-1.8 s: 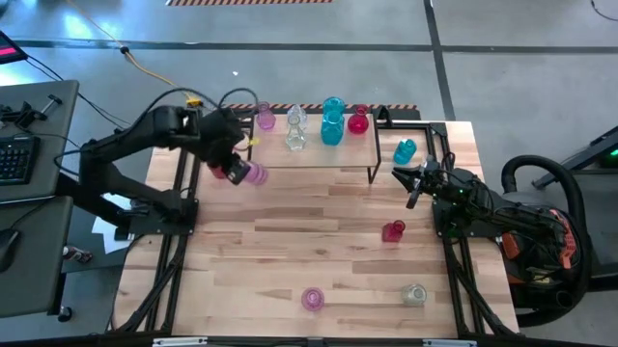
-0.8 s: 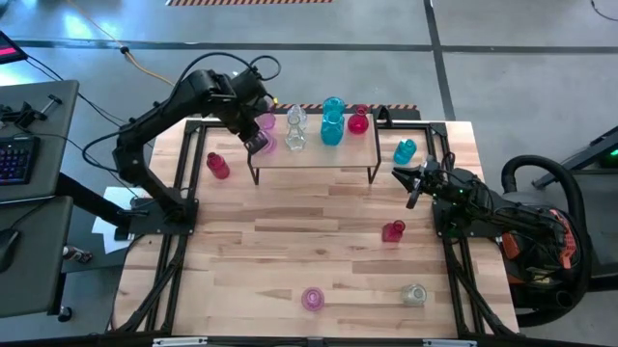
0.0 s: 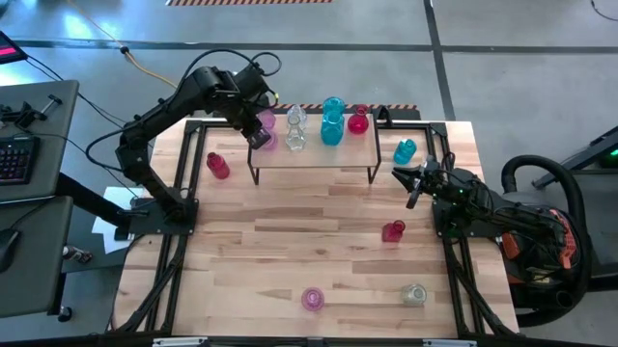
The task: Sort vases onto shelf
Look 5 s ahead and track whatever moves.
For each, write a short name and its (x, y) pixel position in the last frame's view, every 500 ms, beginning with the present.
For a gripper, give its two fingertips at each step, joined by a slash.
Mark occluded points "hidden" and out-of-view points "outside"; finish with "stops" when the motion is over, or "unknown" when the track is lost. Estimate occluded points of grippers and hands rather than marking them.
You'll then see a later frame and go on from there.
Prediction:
robot's left gripper: (255, 130)/(257, 132) (254, 129)/(256, 131) (255, 125)/(257, 127) (258, 124)/(260, 126) (257, 120)/(259, 122) (258, 119)/(260, 121) (257, 118)/(260, 121) (255, 115)/(258, 120) (246, 115)/(250, 119) (243, 127)/(246, 132) (253, 142)/(255, 147)

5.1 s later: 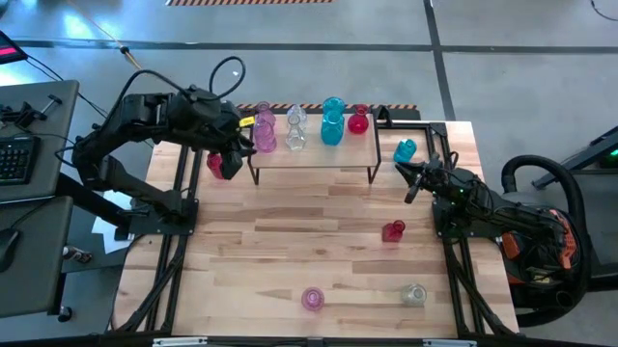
red square glass vase: (393, 231) (393, 231) (393, 231) (393, 231) (393, 231) (393, 231) (393, 231) (393, 231) (393, 231) (393, 231) (388, 217)
robot's left gripper: (254, 144)/(256, 150) (255, 144)/(257, 150) (258, 141)/(260, 147) (258, 141)/(260, 147) (258, 141)/(260, 146) (257, 138)/(260, 143) (252, 139)/(255, 144) (250, 139)/(253, 145) (249, 136)/(252, 142) stops
robot's right gripper: (396, 165)/(397, 163) (396, 165)/(398, 163) (400, 157)/(401, 156) (439, 149)/(436, 148) (447, 136)/(445, 134) (407, 172)/(410, 171) (409, 210)/(416, 210) (404, 223)/(411, 222) (400, 227)/(408, 224) (401, 227)/(402, 227) (392, 223)/(392, 223)

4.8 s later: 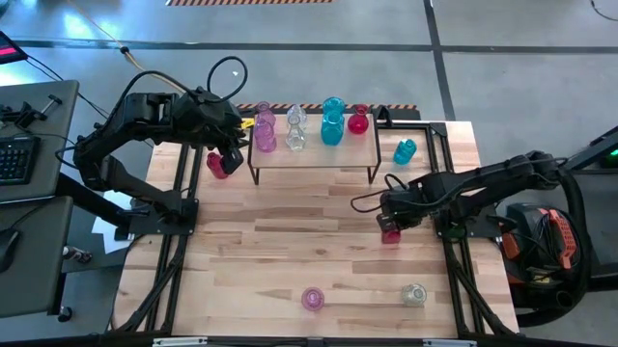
red square glass vase: (393, 231) (380, 197) (369, 161) (366, 139) (361, 140) (361, 136) stops
robot's right gripper: (398, 228)/(398, 228) (382, 206)/(382, 206) (380, 156)/(380, 156) (368, 134)/(368, 134) (369, 136)/(369, 136) (369, 131)/(369, 131) (366, 131)/(366, 131) (365, 129)/(365, 129) (365, 125)/(366, 125) stops

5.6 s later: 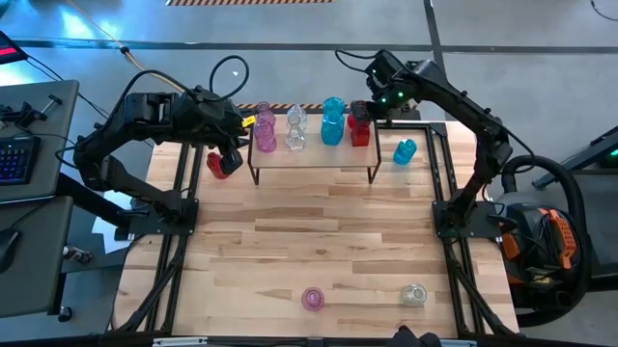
small blue glass vase: (405, 151) (405, 151) (405, 151) (405, 151) (405, 151) (405, 151) (405, 151) (405, 151) (406, 150) (409, 156) (414, 171)
robot's right gripper: (364, 121)/(368, 120) (374, 117)/(378, 116) (393, 118)/(397, 117) (404, 147)/(409, 146) (410, 143)/(414, 142) (412, 142)/(416, 141) (411, 145)/(414, 145) (413, 145)/(413, 145) (414, 145)/(414, 145) (418, 148)/(418, 148) (424, 164)/(424, 164)

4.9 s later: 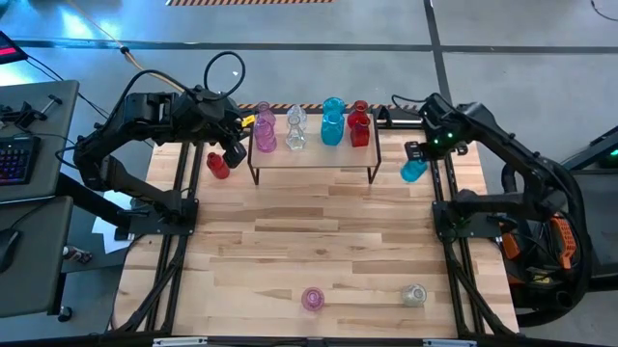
small blue glass vase: (415, 168) (411, 184) (397, 206) (383, 225) (366, 227) (354, 208) (335, 174) (333, 158) (334, 152) stops
robot's left gripper: (245, 126)/(249, 132) (245, 127)/(248, 133) (246, 131)/(249, 137) (242, 134)/(246, 140) (233, 143)/(236, 149) (223, 154)/(226, 160) (215, 159)/(218, 164) stops
robot's right gripper: (423, 161)/(423, 161) (420, 177)/(420, 177) (404, 199)/(404, 199) (391, 221)/(391, 221) (372, 222)/(372, 222) (359, 203)/(359, 203) (341, 164)/(341, 164) (339, 152)/(339, 152) (339, 147)/(339, 147) stops

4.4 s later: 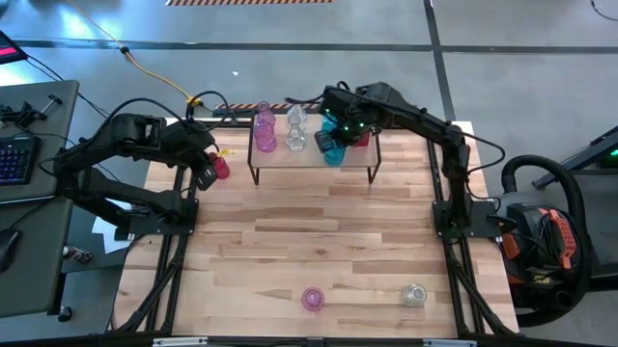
robot's left gripper: (211, 158)/(215, 163) (211, 158)/(215, 163) (211, 158)/(215, 163) (213, 157)/(216, 162) (213, 157)/(216, 162) (213, 157)/(216, 162) (213, 157)/(216, 162) (212, 157)/(216, 162) (212, 155)/(216, 159) (214, 150)/(219, 154) (210, 139)/(215, 142)
robot's right gripper: (339, 145)/(339, 145) (340, 143)/(340, 143) (338, 143)/(338, 143) (339, 141)/(339, 141) (338, 141)/(340, 140) (334, 140)/(339, 138) (338, 134)/(343, 133) (341, 154)/(346, 152) (339, 174)/(344, 172) stops

